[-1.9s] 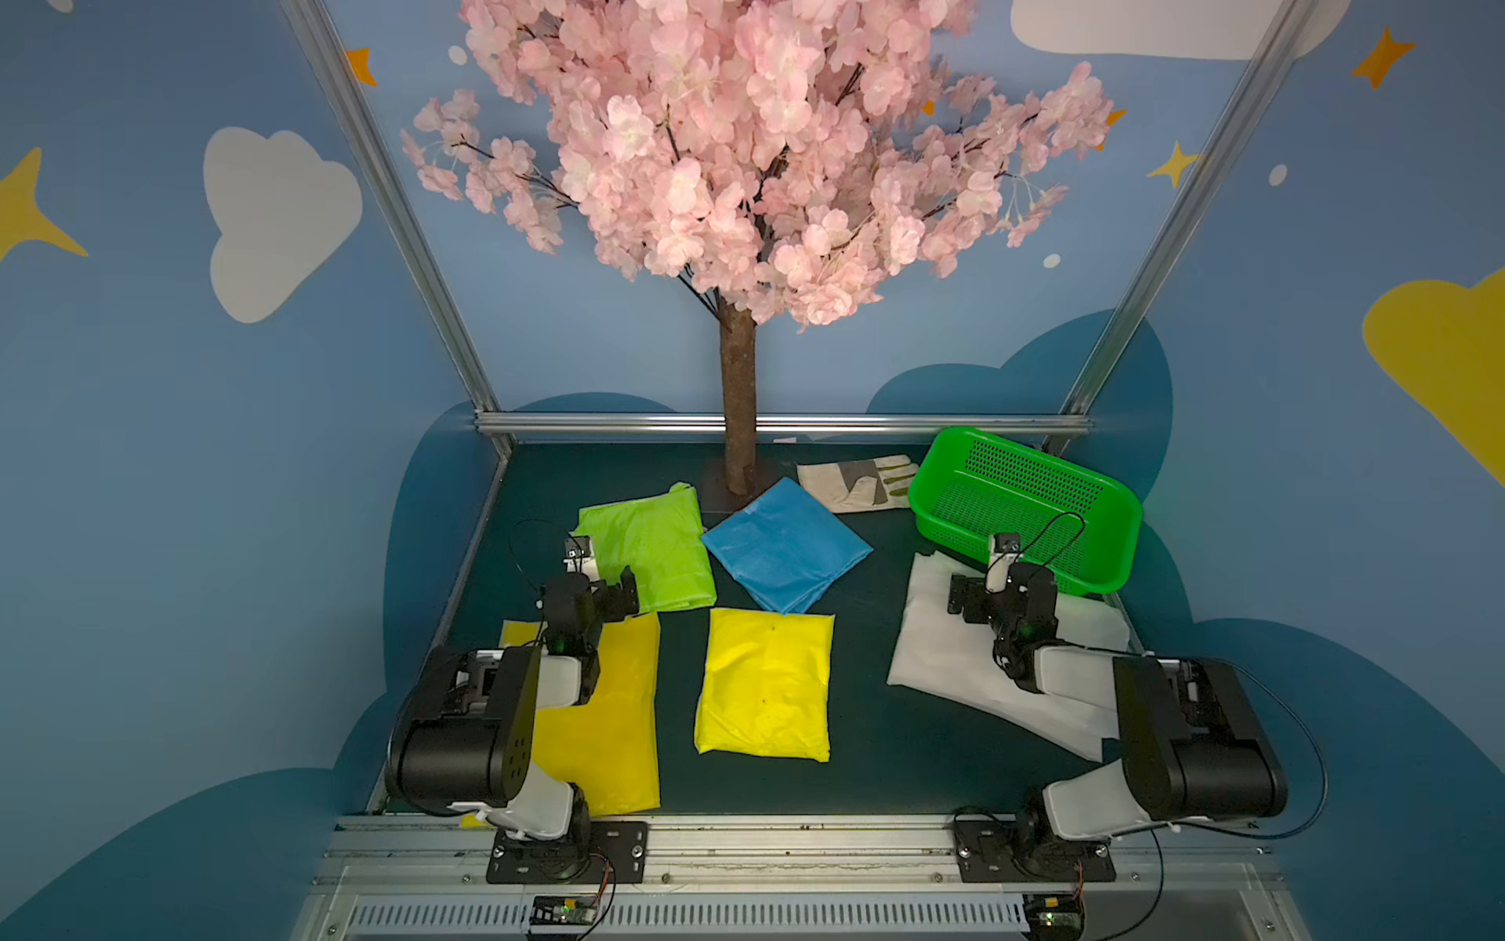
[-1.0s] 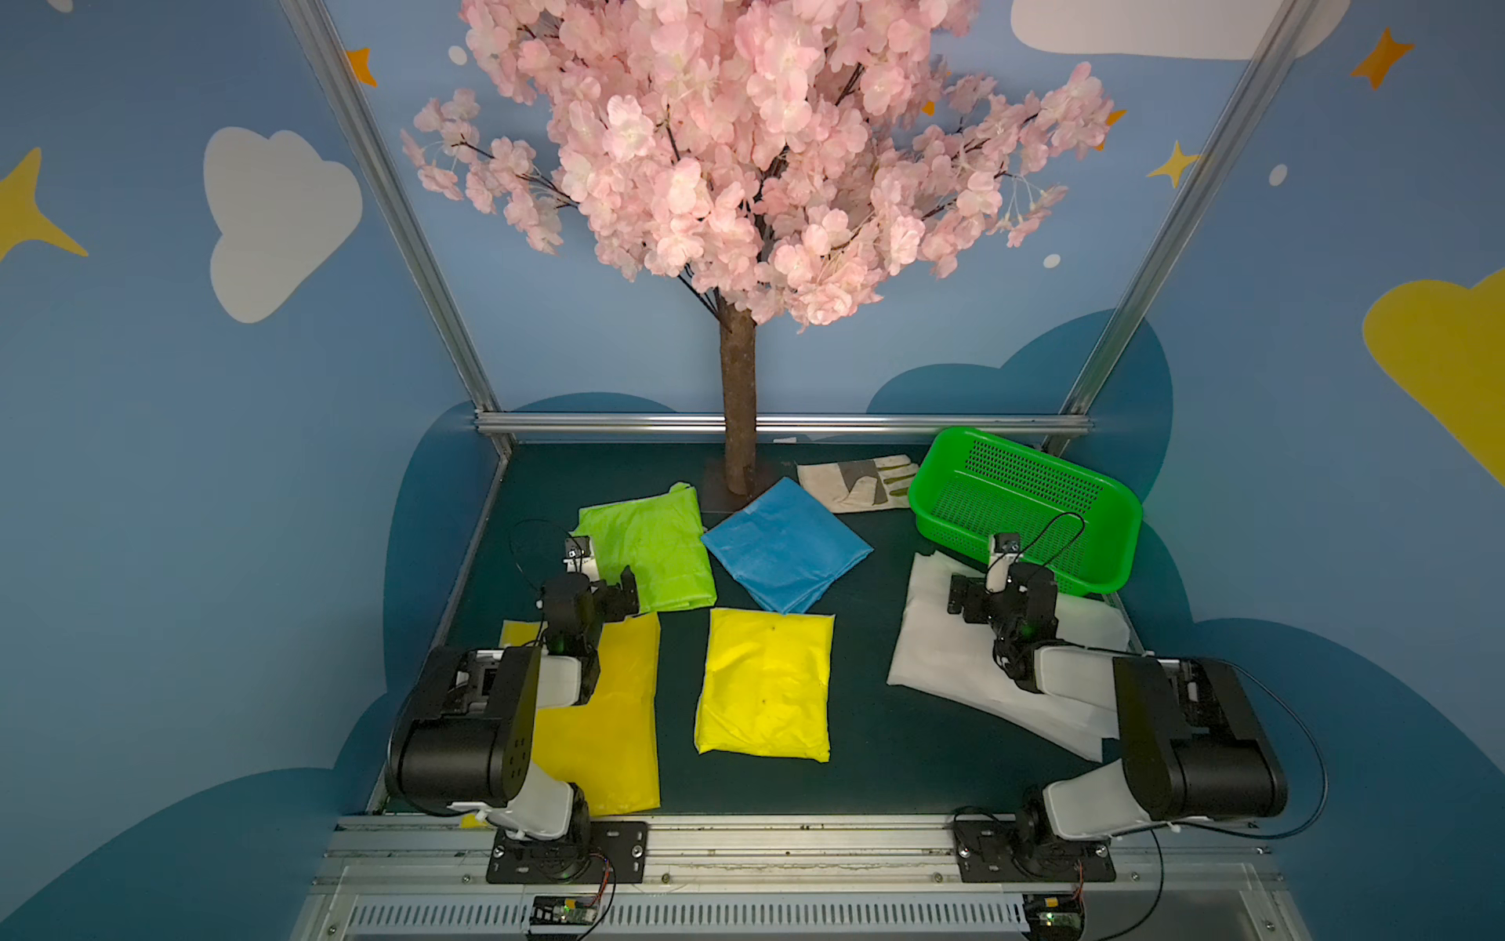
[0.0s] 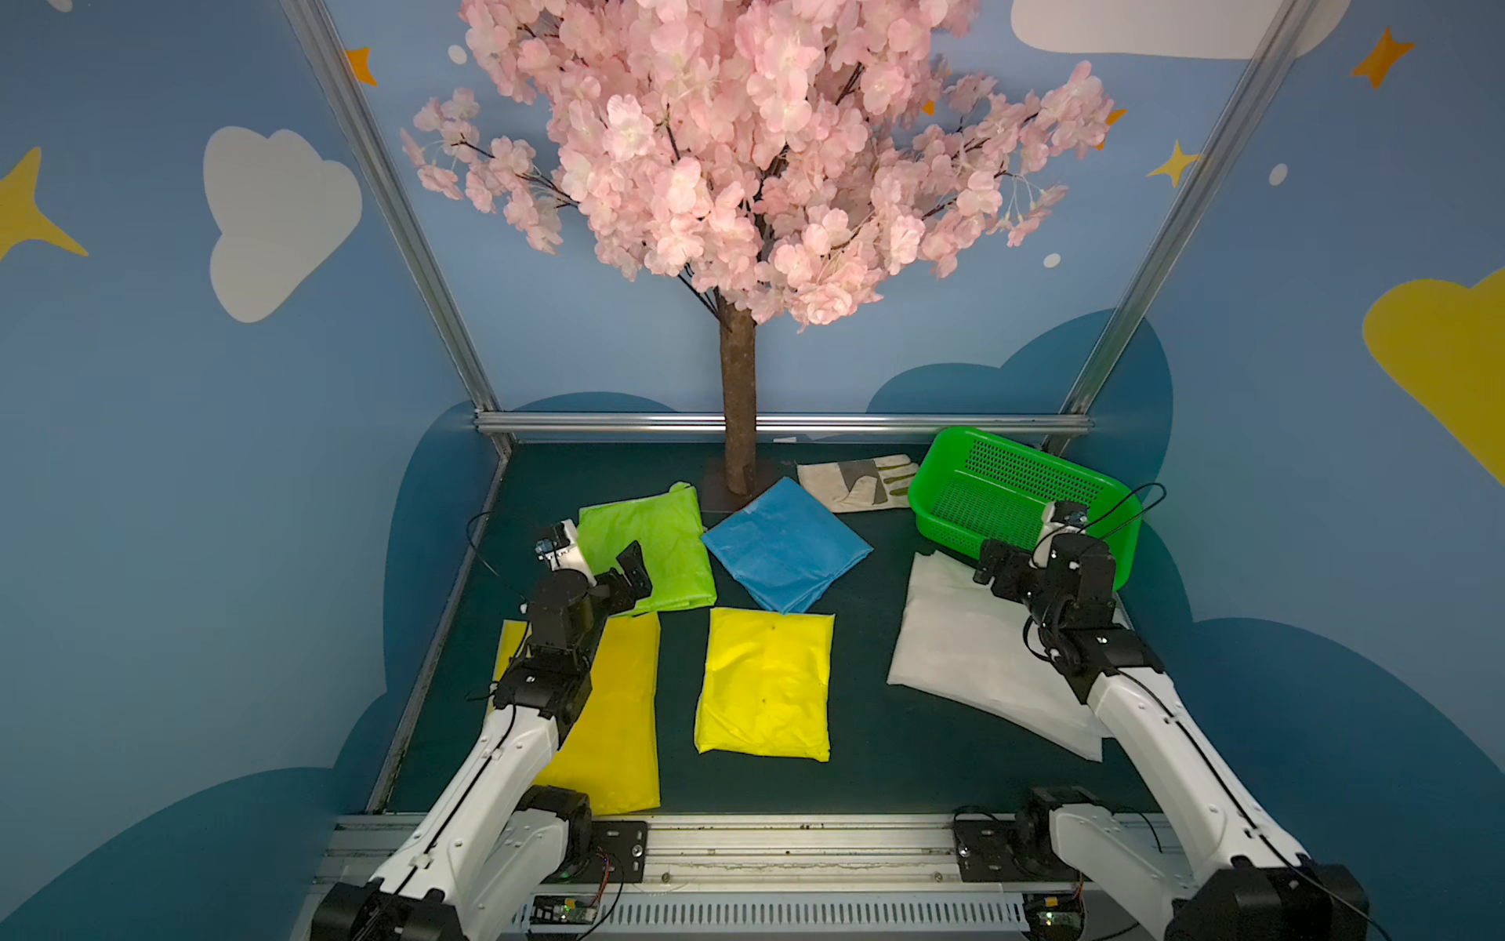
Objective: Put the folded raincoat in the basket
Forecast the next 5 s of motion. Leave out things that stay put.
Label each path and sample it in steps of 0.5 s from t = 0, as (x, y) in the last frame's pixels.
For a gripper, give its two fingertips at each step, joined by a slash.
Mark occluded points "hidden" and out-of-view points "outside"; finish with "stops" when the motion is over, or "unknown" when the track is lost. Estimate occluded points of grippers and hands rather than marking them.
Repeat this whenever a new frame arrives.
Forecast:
white folded raincoat: (1011, 652) (1011, 652) (1011, 652) (1011, 652) (1011, 652) (1010, 652) (996, 663) (994, 666) (998, 666) (992, 666) (971, 665)
left gripper: (635, 543)/(649, 586) (710, 612)/(698, 645) (767, 615)/(767, 643) (799, 618)/(802, 643) (814, 619)/(814, 645) (825, 621)/(823, 647) (831, 619)/(829, 647) (881, 624)/(887, 651) (895, 632)/(901, 652) (890, 637)/(893, 650) (872, 639)/(872, 646)
right gripper: (985, 541)/(976, 579) (955, 612)/(962, 640) (938, 617)/(970, 642) (931, 619)/(974, 642) (931, 620)/(974, 641) (928, 625)/(970, 643) (913, 649)/(955, 668) (935, 630)/(975, 654) stops

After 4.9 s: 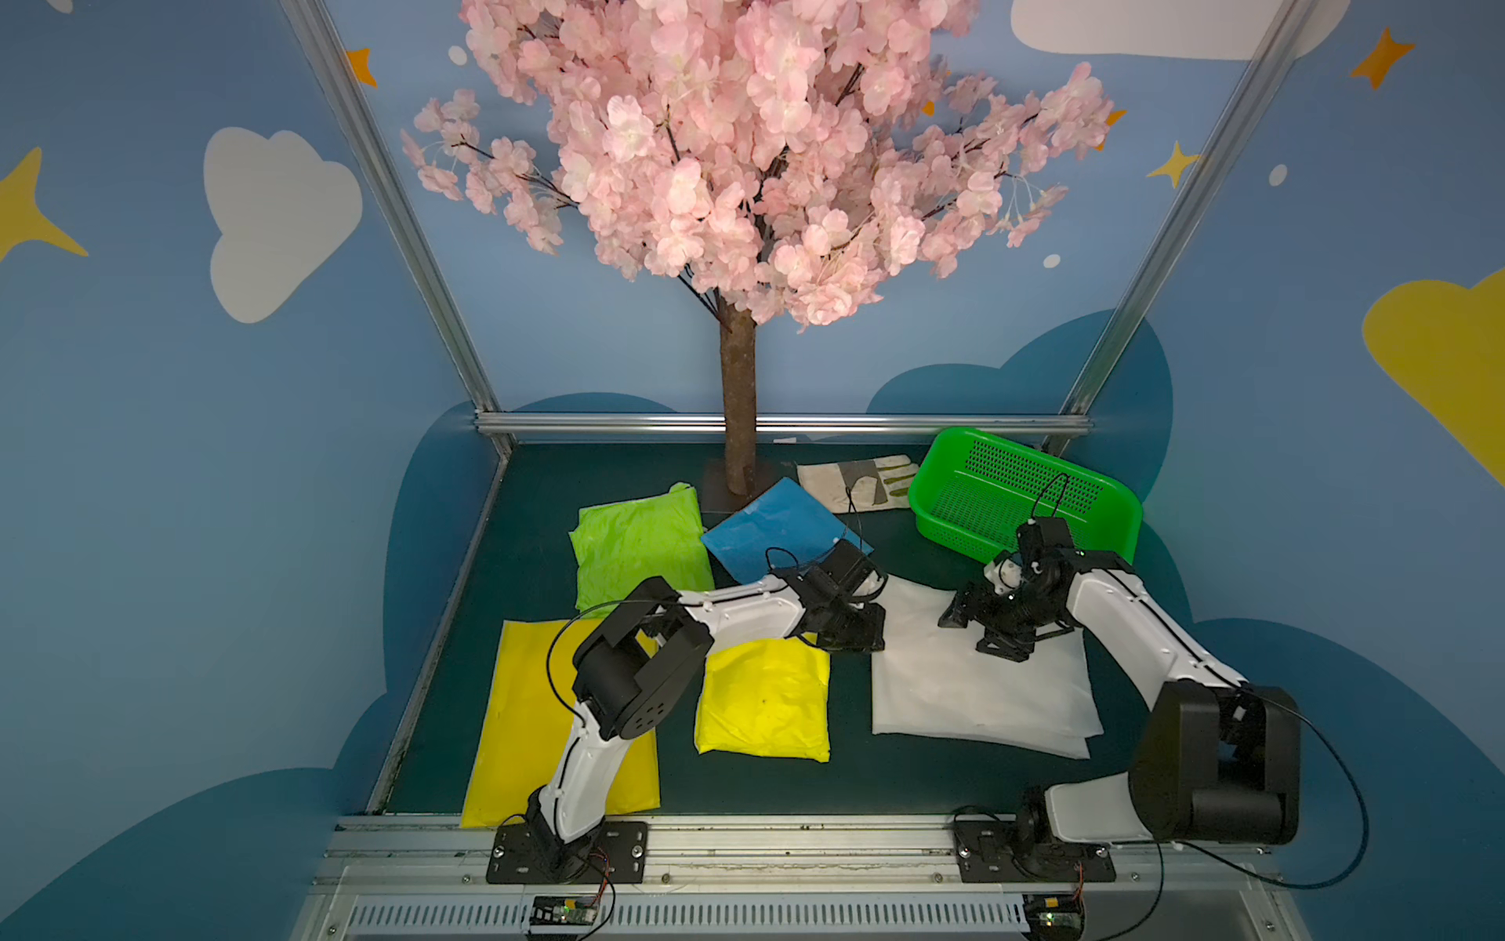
white folded raincoat: (981, 666) (905, 659) (844, 651) (822, 647) (807, 645) (781, 644) (755, 643) (731, 642) (731, 642) (731, 642) (738, 632)
green plastic basket: (1025, 508) (1025, 508) (1024, 510) (1026, 509) (1016, 528) (1013, 544) (1009, 559) (1006, 574) stops
left gripper: (882, 640)/(882, 647) (810, 633)/(810, 640) (748, 635)/(748, 642) (725, 638)/(725, 645) (713, 633)/(713, 640) (692, 634)/(691, 642) (671, 634)/(670, 643) (651, 635)/(649, 645) stops
right gripper: (941, 623)/(981, 649) (939, 620)/(979, 646) (947, 568)/(985, 590) (952, 520)/(990, 539) (947, 560)/(987, 571) (904, 589)/(944, 602) (861, 618)/(901, 633) (818, 642)/(859, 659) (793, 621)/(838, 640) (798, 627)/(821, 636) (807, 620)/(814, 622)

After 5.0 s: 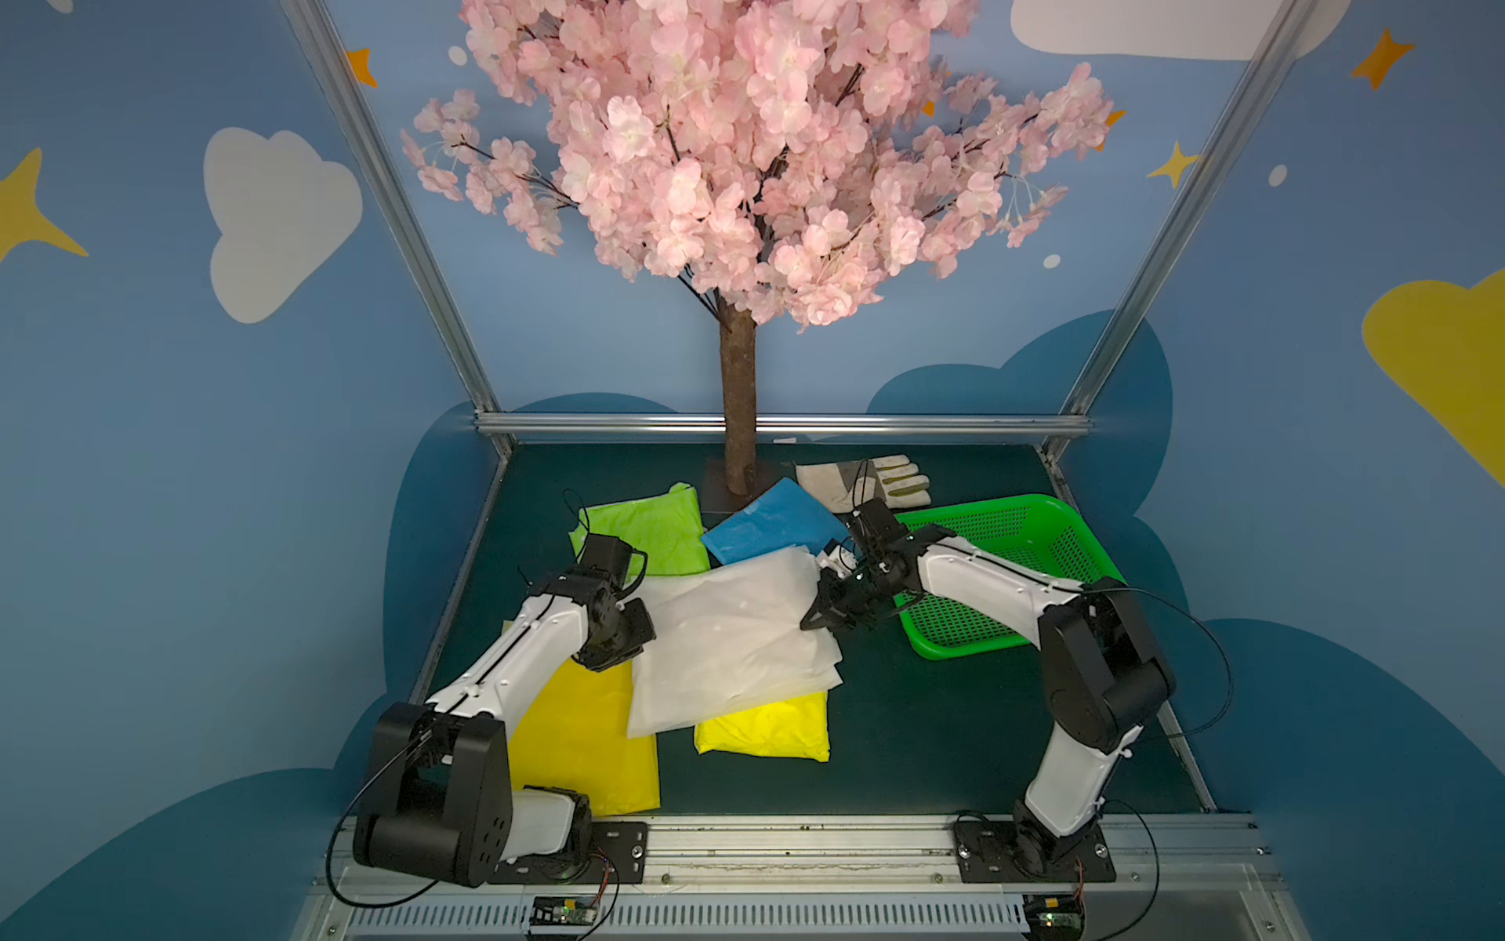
white folded raincoat: (731, 638) (833, 557) (961, 541) (1003, 552) (980, 586) (967, 599) (967, 607) (965, 614) (958, 618) stops
green plastic basket: (1006, 574) (1006, 574) (1006, 574) (1006, 574) (983, 607) (970, 616) (968, 616) stops
left gripper: (651, 630)/(649, 640) (740, 585)/(739, 593) (872, 556)/(870, 563) (914, 567)/(911, 574) (889, 611)/(887, 618) (865, 612)/(862, 619) (867, 617)/(865, 624) (870, 622)/(868, 629) (870, 625)/(868, 632) (871, 626)/(862, 632) (868, 626)/(852, 630)
right gripper: (799, 626)/(807, 628) (909, 540)/(914, 544) (1021, 528)/(1026, 533) (1055, 541)/(1060, 545) (1039, 569)/(1043, 574) (1035, 585)/(1040, 590) (1031, 597)/(1035, 600) (1025, 608)/(1029, 611) (1014, 617)/(1020, 619) (1006, 608)/(1025, 615) (1010, 587)/(1037, 598)

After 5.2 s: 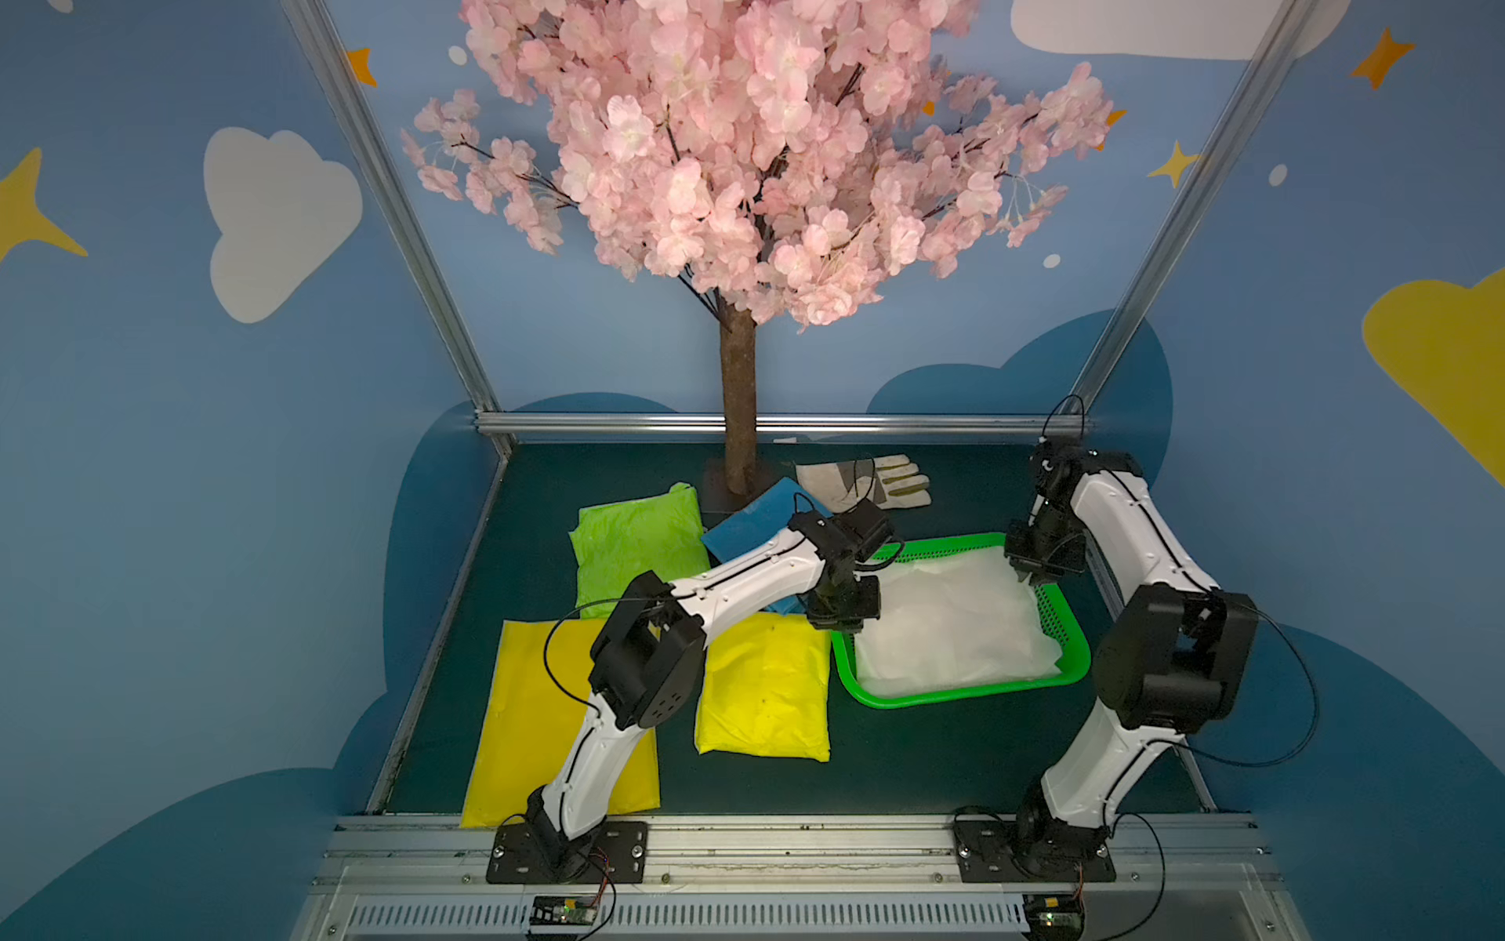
large golden yellow folded raincoat: (569, 715) (569, 715) (569, 715) (569, 715) (569, 715) (569, 715) (569, 715) (569, 715) (569, 715) (577, 713) (652, 663)
left gripper: (863, 626)/(847, 630) (861, 626)/(844, 630) (872, 605)/(854, 609) (890, 598)/(871, 600) (875, 602)/(856, 606) (702, 595)/(691, 620) (620, 641)/(606, 668) (619, 643)/(605, 669) (623, 646)/(606, 672) (623, 645)/(607, 673) (636, 636)/(619, 662)
right gripper: (1016, 574)/(1039, 586) (995, 586)/(1018, 593) (992, 590)/(1018, 598) (1001, 623)/(1028, 634) (998, 609)/(1030, 621) (890, 595)/(909, 611) (714, 664)/(734, 677) (651, 678)/(666, 688) (639, 672)/(650, 681) (645, 672)/(650, 678) (697, 609)/(702, 614)

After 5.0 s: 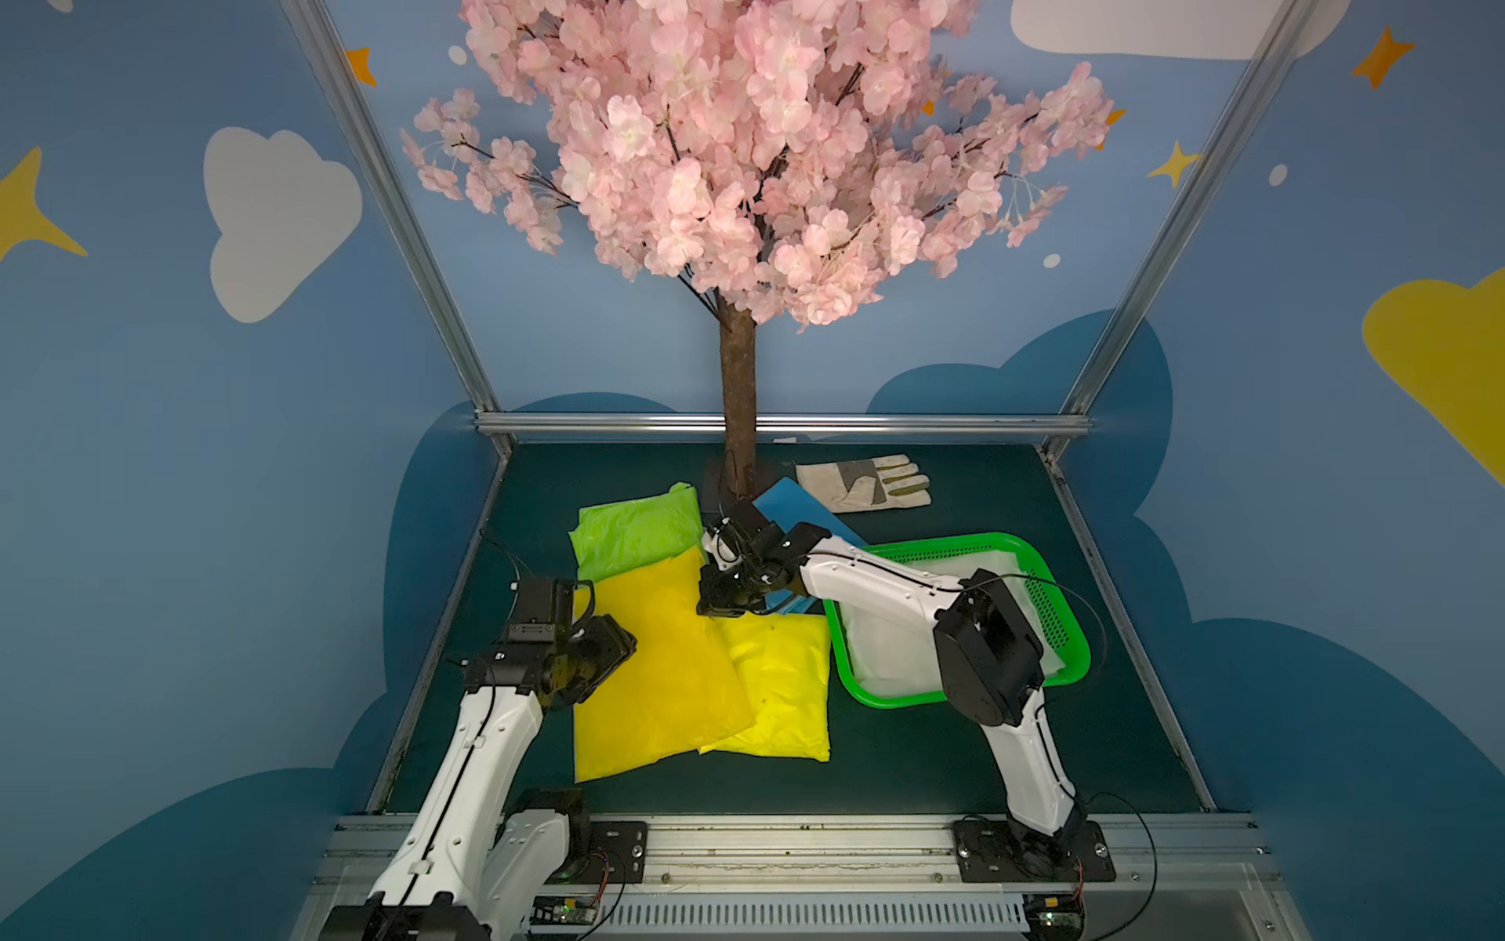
large golden yellow folded raincoat: (651, 663) (663, 663) (663, 663) (663, 663) (663, 663) (661, 662) (658, 657) (658, 650) (680, 652) (717, 656) (723, 657)
left gripper: (635, 638)/(618, 663) (644, 614)/(625, 640) (651, 522)/(621, 550) (653, 529)/(622, 557) (653, 534)/(623, 562) (650, 534)/(620, 560) (649, 534)/(618, 560) (648, 534)/(617, 559) (647, 545)/(612, 571) (658, 610)/(629, 638) (663, 616)/(637, 643)
right gripper: (696, 609)/(701, 614) (708, 602)/(715, 609) (776, 628)/(785, 661) (721, 688)/(736, 719) (674, 737)/(693, 764) (660, 742)/(677, 763) (655, 742)/(666, 755) (671, 726)/(676, 733) (734, 690)/(739, 694) (793, 656)/(798, 659) (804, 656)/(808, 659)

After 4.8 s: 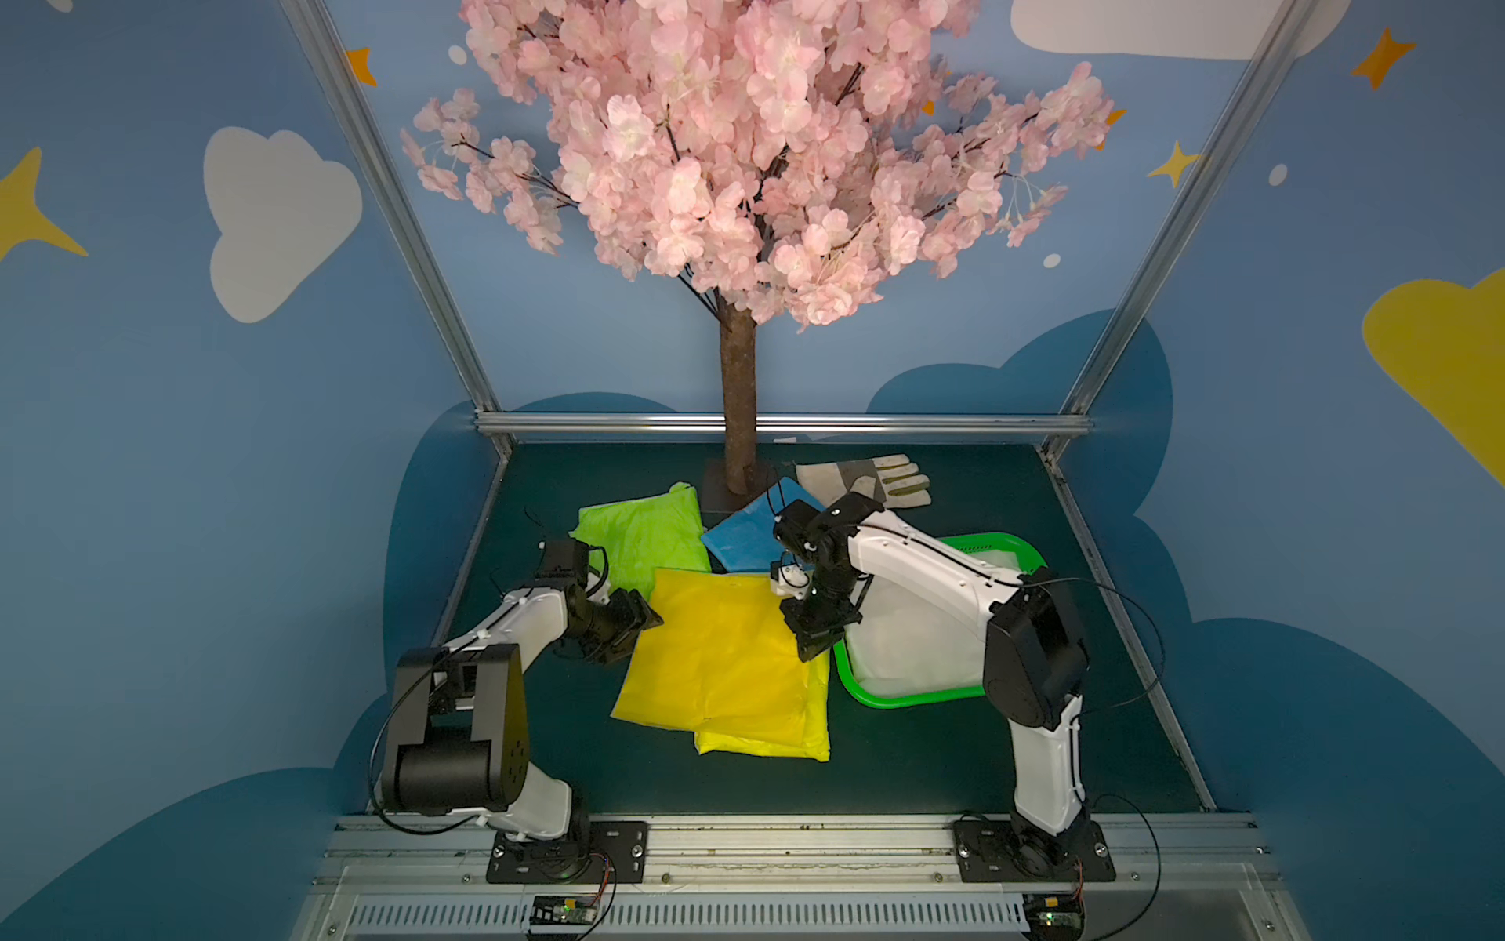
large golden yellow folded raincoat: (722, 656) (724, 659) (722, 653) (719, 647) (736, 639) (831, 625) (926, 610) (956, 607) (956, 609) (953, 615) (934, 623)
left gripper: (663, 619)/(635, 647) (663, 612)/(640, 638) (657, 616)/(640, 635) (651, 620)/(641, 632) (665, 623)/(660, 630) (754, 620)/(749, 627) (844, 617)/(839, 624) (871, 618)/(866, 625) (872, 617)/(868, 624) (868, 624)/(863, 631) (844, 633)/(839, 640)
right gripper: (802, 656)/(807, 659) (807, 656)/(811, 659) (805, 650)/(810, 652) (803, 643)/(808, 645) (819, 633)/(824, 635) (906, 609)/(911, 612) (993, 586)/(998, 588) (1022, 586)/(1027, 589) (1024, 593)/(1029, 595) (1022, 601)/(1027, 603) (1004, 614)/(1009, 614)

